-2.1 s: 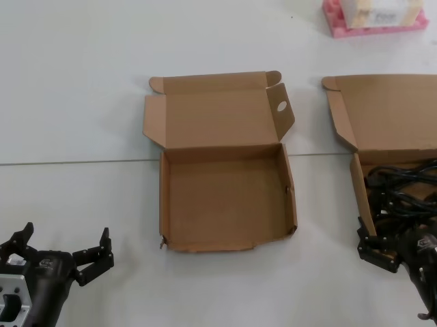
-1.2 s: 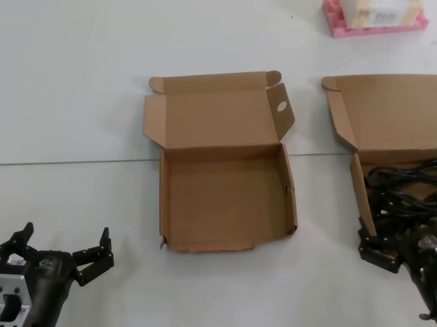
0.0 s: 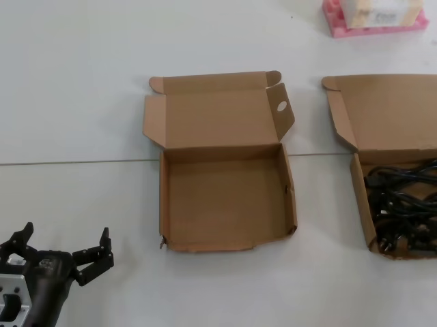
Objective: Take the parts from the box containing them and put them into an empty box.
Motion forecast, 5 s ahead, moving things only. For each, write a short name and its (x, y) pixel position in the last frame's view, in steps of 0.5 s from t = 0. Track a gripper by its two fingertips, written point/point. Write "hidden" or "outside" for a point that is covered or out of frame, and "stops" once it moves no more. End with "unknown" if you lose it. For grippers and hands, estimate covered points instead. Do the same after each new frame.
black bundled power cord: (412, 196) (412, 196) (412, 196) (412, 196) (412, 195) (412, 192) (411, 186) stops
black bundled power cord: (416, 217) (416, 217) (416, 217) (416, 217) (416, 215) (416, 208) (416, 198) stops
right gripper: (408, 217)/(436, 194) (414, 214)/(436, 191) (417, 215)/(436, 191) (412, 218)/(436, 193) (415, 214)/(436, 188) (416, 209)/(436, 182) (428, 204)/(436, 173) (434, 201)/(436, 169) (429, 203)/(436, 167) (414, 210)/(436, 166) (413, 211)/(436, 166)

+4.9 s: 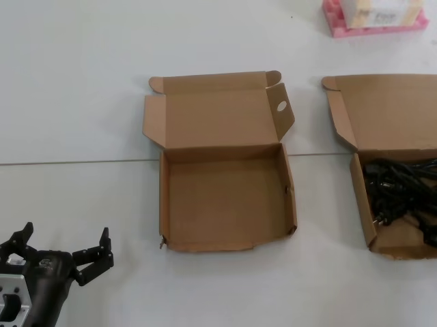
black bundled power cord: (411, 185) (411, 185) (411, 183) (416, 185) (420, 177) (422, 170) (398, 149) (298, 151) (232, 168) (227, 174) (230, 195)
black bundled power cord: (415, 196) (414, 196) (414, 191) (416, 191) (417, 188) (415, 182) (390, 175) (292, 177) (244, 182) (234, 196) (227, 203)
right gripper: (413, 212)/(436, 166) (412, 208)/(436, 167) (414, 196)/(436, 177) (421, 190)/(432, 181) (424, 183)/(434, 174) (425, 177)/(434, 168) (396, 154)/(406, 144) (297, 153)/(307, 143) (237, 174)/(246, 165) (231, 183)/(240, 173) (220, 200)/(249, 163)

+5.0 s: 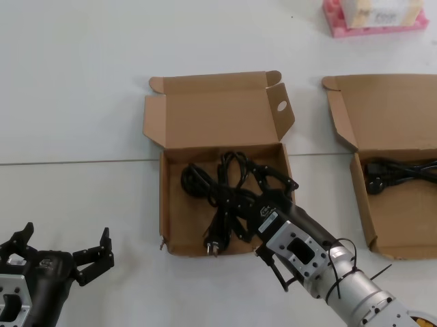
right gripper: (220, 200)/(249, 163) (218, 204)/(259, 152) (227, 199)/(282, 145) (254, 193)/(316, 148) (289, 193)/(355, 157) (333, 205)/(406, 177) (356, 214)/(431, 190) (360, 216)/(435, 191) stops

